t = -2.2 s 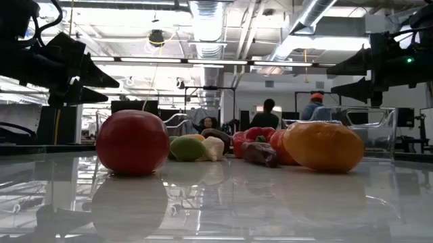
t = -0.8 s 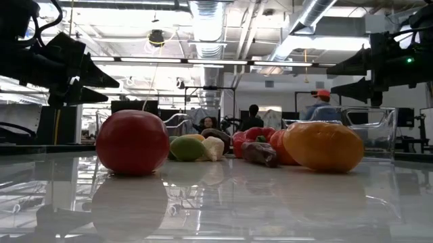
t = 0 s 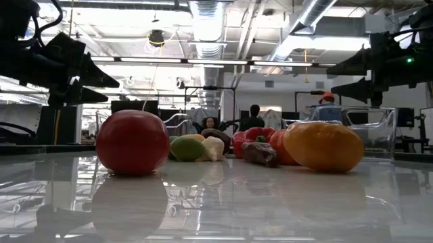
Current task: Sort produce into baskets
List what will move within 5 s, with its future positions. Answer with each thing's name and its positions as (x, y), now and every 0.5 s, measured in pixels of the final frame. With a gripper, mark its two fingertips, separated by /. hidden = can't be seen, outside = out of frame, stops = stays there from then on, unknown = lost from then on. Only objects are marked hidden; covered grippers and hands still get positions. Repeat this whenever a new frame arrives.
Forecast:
yellow-orange squat fruit: (323, 146) (323, 146) (323, 146) (323, 146) (323, 146) (323, 146) (323, 146) (323, 146) (323, 146) (323, 146) (311, 112)
robot's left gripper: (107, 99)/(117, 87) (107, 101)/(118, 85) (107, 99)/(118, 86) (116, 83)/(122, 64) (116, 58)/(92, 29) (119, 39)/(99, 9) (120, 21)/outside (137, 35)/(124, 9) (145, 43)/(130, 17) (149, 21)/outside outside
robot's right gripper: (328, 73)/(333, 92) (328, 73)/(333, 92) (328, 73)/(333, 92) (328, 72)/(333, 91) (328, 58)/(331, 83) (326, 43)/(325, 65) (292, 27)/(283, 49) (260, 65)/(256, 79) (315, 89)/(302, 99) (329, 143)/(320, 139) (315, 121)/(312, 120)

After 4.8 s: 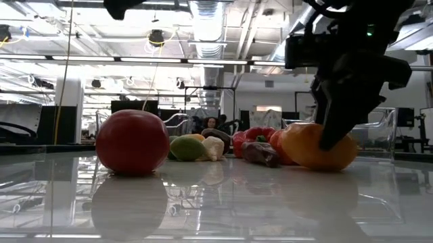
yellow-orange squat fruit: (319, 146) (298, 61) (323, 86) (320, 139) (323, 144) stops
orange pumpkin: (294, 146) (294, 146) (294, 146) (294, 146) (293, 144) (293, 119) (309, 67) (331, 114) (344, 143) stops
purple sweet potato: (260, 154) (260, 154) (260, 154) (260, 154) (260, 154) (261, 154) (261, 154) (261, 154) (261, 154) (265, 154) (274, 154)
robot's left gripper: outside (156, 6)/outside (156, 10)/outside (155, 12)/outside (155, 13)/outside (154, 15)/outside (154, 16)/outside (154, 16)/outside (154, 16)/outside (151, 20)/outside (150, 23)/(142, 0)
robot's right gripper: (323, 144)/(317, 139) (297, 59)/(304, 61) (316, 83)/(330, 76) (279, 79)/(287, 83) (293, 140)/(291, 131) (295, 148)/(291, 137) (306, 70)/(313, 64) (321, 87)/(334, 80) (258, 82)/(273, 93) (253, 148)/(270, 143) (269, 151)/(274, 147)

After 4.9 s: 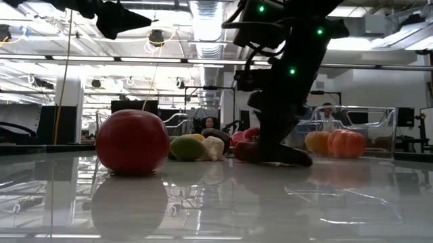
purple sweet potato: (272, 154) (291, 152) (310, 151) (323, 150) stops
robot's left gripper: (150, 22)/outside (150, 25)/(144, 3) (150, 25)/(144, 3) (155, 58)/(146, 36) (142, 129)/(148, 119) (145, 157)/(156, 158) (141, 127)/(150, 128) (141, 93)/(153, 93) (145, 97)/(159, 96) (174, 86)/(177, 79) (198, 133)/(201, 135)
robot's right gripper: (263, 152)/(270, 148) (286, 80)/(292, 80) (313, 77)/(322, 72) (298, 50)/(313, 48) (274, 42)/(286, 44) (274, 56)/(285, 57) (274, 53)/(285, 55) (271, 50)/(282, 53) (271, 51)/(282, 54) (270, 55)/(281, 58) (270, 54)/(280, 58)

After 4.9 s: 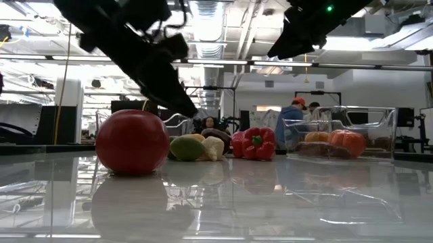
green lime: (187, 148) (181, 149) (173, 89) (165, 127) (165, 143) stops
dark green lime: (172, 147) (168, 147) (167, 147) (167, 147) (164, 147) (163, 147) (166, 110) hidden hidden hidden hidden
red tomato: (133, 142) (133, 142) (133, 142) (133, 142) (133, 142) (133, 142) (133, 142) (133, 142) (133, 142) (133, 142) (132, 116)
robot's left gripper: (194, 117)/(197, 115) (192, 155)/(194, 161) (183, 92)/(186, 95) (150, 91)/(161, 97) (174, 108)/(175, 106) (166, 150)/(165, 157) (169, 126)/(170, 128) (137, 77)/(152, 80) (151, 95)/(146, 79) (172, 71)/(140, 41) (162, 143)/(128, 158)

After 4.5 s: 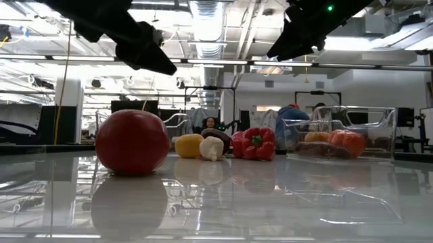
dark green lime: hidden hidden hidden (135, 144) (139, 144) (144, 144) (147, 144) (147, 144) (147, 144) (151, 143) (152, 143)
red tomato: (133, 142) (132, 116) (132, 90) (132, 64) (130, 93) (128, 122) (134, 139) (154, 140) (145, 140) stops
golden yellow lemon: (191, 146) (191, 146) (191, 146) (191, 146) (191, 146) (191, 146) (191, 146) (191, 146) (191, 146) (181, 86) (149, 120)
robot's left gripper: (172, 71)/(140, 41) (162, 143)/(128, 158) (174, 48)/(177, 56) (132, 60)/(144, 72) (135, 84)/(148, 94) (165, 90)/(176, 88) (191, 123)/(190, 133) (192, 134)/(193, 141) (187, 150)/(186, 157) (186, 86)/(189, 90) (149, 90)/(160, 97)

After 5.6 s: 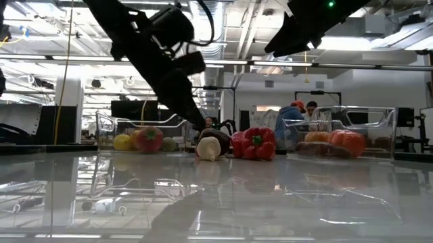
bright yellow lemon: (123, 142) (120, 142) (120, 142) (120, 142) (120, 142) (120, 142) (120, 142) (120, 142) (118, 142) (115, 142) (114, 142)
golden yellow lemon: (141, 140) (137, 142) (137, 142) (137, 142) (137, 142) (137, 142) (137, 142) (137, 142) (135, 142) (133, 142) (131, 142)
white garlic bulb: (208, 148) (208, 148) (211, 148) (197, 95) (155, 124) (130, 141) (129, 141) (129, 141) (127, 141) (120, 141) (115, 141)
robot's left gripper: (203, 127)/(204, 127) (207, 141)/(210, 147) (208, 144)/(208, 144) (193, 90)/(194, 90) (143, 78)/(150, 83) (180, 103)/(186, 105) (194, 89)/(201, 94) (129, 97)/(139, 99) (122, 130)/(132, 132) (119, 138)/(127, 139) (121, 139)/(122, 139)

